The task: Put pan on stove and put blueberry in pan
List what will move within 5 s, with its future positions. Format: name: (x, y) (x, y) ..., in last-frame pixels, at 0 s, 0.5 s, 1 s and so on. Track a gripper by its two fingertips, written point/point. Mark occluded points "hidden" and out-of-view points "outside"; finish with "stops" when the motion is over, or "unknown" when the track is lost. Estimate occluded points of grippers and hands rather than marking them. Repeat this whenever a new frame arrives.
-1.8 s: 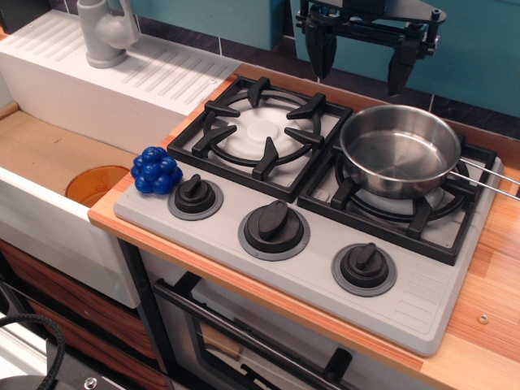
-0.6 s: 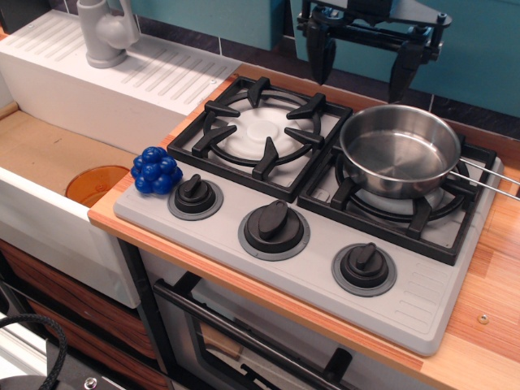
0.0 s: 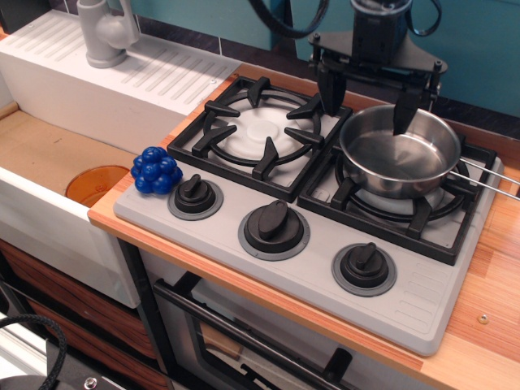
small steel pan with wire handle: (403, 152) (403, 152) (403, 152) (408, 157) (415, 145) (413, 102) (373, 60) (320, 56) (287, 72) (273, 89) (273, 99)
black robot gripper: (331, 115)/(397, 134) (331, 138)/(392, 157) (327, 152)/(381, 171) (336, 156)/(365, 165) (344, 140)/(359, 143) (341, 92)/(356, 94) (304, 49)/(319, 51) (257, 47)/(271, 51) (229, 65)/(241, 70) (217, 82)/(228, 88) (212, 90)/(238, 100)

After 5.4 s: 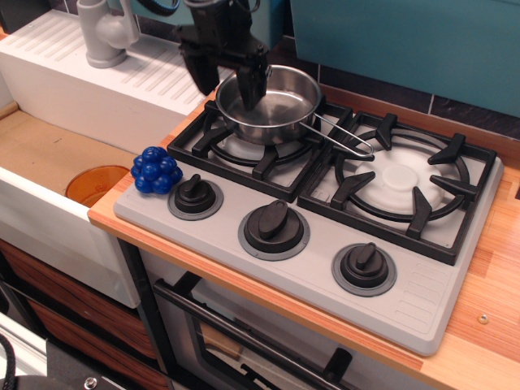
black robot gripper: (206, 94)/(249, 110) (203, 65)/(253, 81) (210, 63)/(260, 80) (167, 57)/(220, 77) (112, 93)/(167, 112) (99, 129)/(154, 149) (107, 149)/(160, 171) (114, 157)/(164, 177) (125, 165)/(173, 184) (131, 173)/(175, 189) (134, 177)/(177, 190)

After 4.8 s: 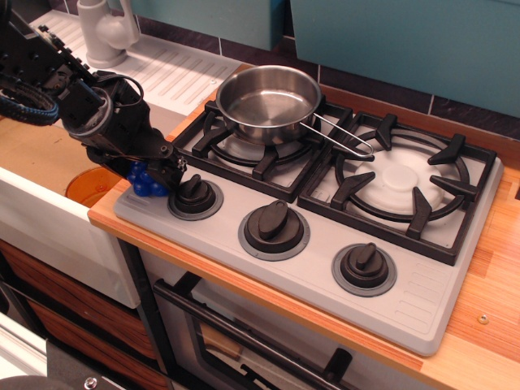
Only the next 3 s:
blue toy blueberry cluster: (151, 174) (157, 160) (173, 96) (206, 63) (247, 72) (260, 82) (266, 106)
black robot gripper: (132, 178)/(174, 190) (139, 164)/(183, 178) (150, 100)/(200, 115) (183, 70)/(233, 83) (223, 79)/(271, 90) (232, 82)/(283, 94) (215, 78)/(274, 93)

